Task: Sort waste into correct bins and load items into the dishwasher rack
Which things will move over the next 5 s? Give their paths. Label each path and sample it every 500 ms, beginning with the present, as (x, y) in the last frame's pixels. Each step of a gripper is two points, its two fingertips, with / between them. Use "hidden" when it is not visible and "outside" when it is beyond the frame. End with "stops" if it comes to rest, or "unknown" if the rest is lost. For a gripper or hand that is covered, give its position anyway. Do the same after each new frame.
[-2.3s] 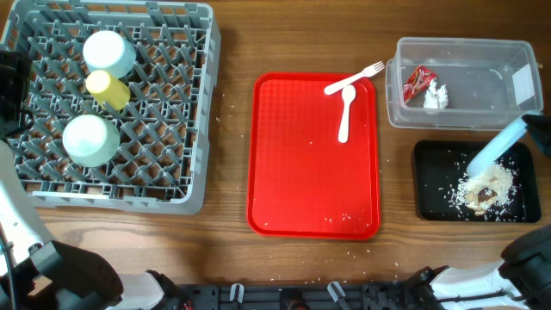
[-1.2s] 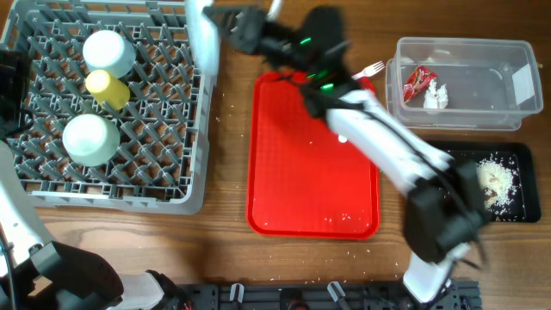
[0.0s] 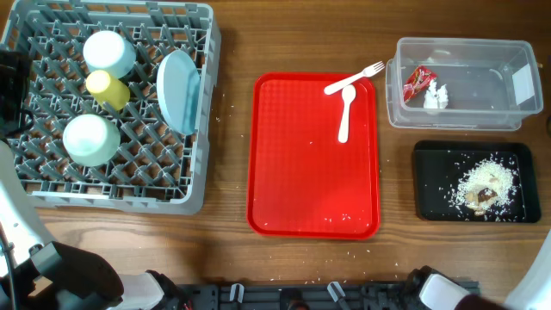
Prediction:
white plastic spoon: (346, 113) (346, 113) (346, 113) (346, 113) (346, 113) hidden (367, 125) (367, 125) (367, 125) (367, 125) hidden
robot's left gripper: (18, 102)/(26, 56) (18, 102)/(26, 56) (275, 72)/(315, 75) (338, 87)/(379, 102) (332, 104)/(352, 107) (352, 117)/(356, 118) (343, 118)/(364, 122) (350, 124)/(370, 128) (355, 131)/(375, 132) (351, 129)/(366, 130) (330, 129)/(346, 132)

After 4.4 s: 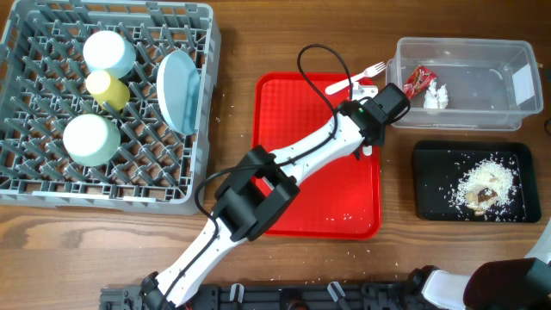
white plastic spoon: (367, 125) hidden (354, 127) (360, 135) (364, 141) (370, 139) hidden (377, 130) hidden hidden (380, 119)
robot's left gripper: (355, 131)/(370, 132) (328, 127)/(346, 130) (339, 133)/(344, 134) (341, 136)/(346, 137) (356, 131)/(371, 134) (363, 121)/(375, 124) (366, 122)/(370, 123) (361, 112)/(387, 116) (368, 112)/(383, 115) (371, 115)/(372, 115) (270, 50)/(316, 41)

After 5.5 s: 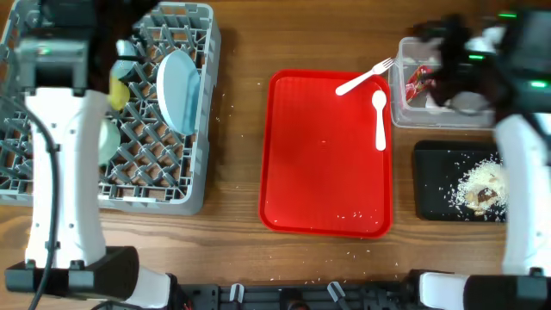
white plastic fork: (365, 77) (365, 77) (363, 77) (359, 79) (356, 81) (356, 81) (356, 81) (357, 79) (307, 85) (178, 99) (130, 130)
clear plastic bin: (467, 84) (467, 84) (469, 76) (463, 73) (458, 73) (464, 72) stops
robot's left gripper: outside (41, 62)/(78, 20) outside/(14, 63) outside/(15, 63) outside/(16, 65) outside/(16, 65) outside/(17, 66) outside/(18, 67) outside/(16, 65) outside outside/(0, 72)
robot's right gripper: (411, 30)/(421, 75) (350, 55)/(364, 93) (358, 69)/(365, 92) (356, 73)/(365, 97) (344, 48)/(359, 72) (381, 69)/(385, 76) (335, 77)/(350, 95) (350, 84)/(354, 89) (327, 71)/(328, 72) (157, 62)/(158, 62) (115, 115)/(146, 112)

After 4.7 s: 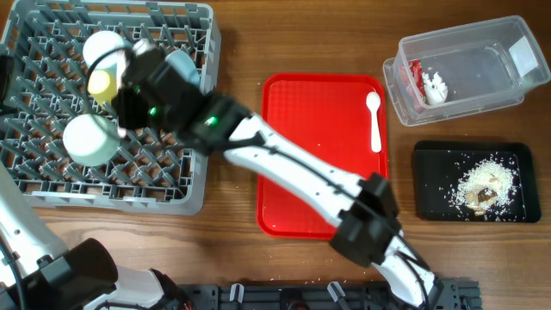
white plastic fork: (126, 104) (134, 147) (135, 155) stops
white plastic spoon: (375, 121) (375, 121) (375, 121) (375, 121) (373, 126) (373, 127) (380, 131) (386, 132) (390, 132) (387, 128) (292, 113)
robot's right gripper: (116, 107)/(118, 107) (149, 99)/(183, 98) (357, 102)/(377, 107) (361, 116)/(384, 116) (379, 124)/(392, 124) (361, 120)/(377, 120) (376, 126)/(390, 125) (383, 132)/(402, 132) (389, 129)/(395, 130) (394, 130)/(395, 130) (319, 50)/(320, 50)

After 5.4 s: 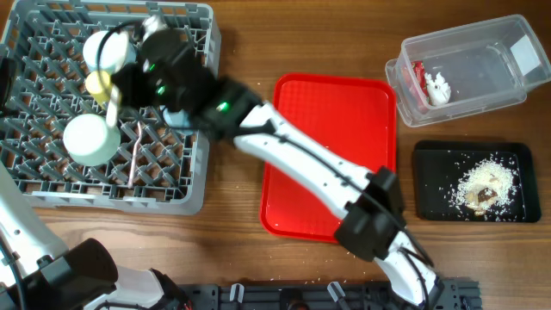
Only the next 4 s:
white plastic spoon: (115, 97) (136, 110) (156, 122) (164, 127) stops
robot's left gripper: outside/(3, 76) outside/(2, 76) outside/(3, 77) outside/(3, 78) outside/(3, 78) outside/(3, 78) outside/(3, 78) (17, 123)/(40, 72) (127, 163)/(164, 147)
robot's right gripper: (117, 81)/(118, 81) (137, 76)/(172, 77) (376, 58)/(436, 80) (358, 164)/(418, 170) (373, 128)/(417, 123) (395, 158)/(440, 156) (409, 155)/(456, 158) stops

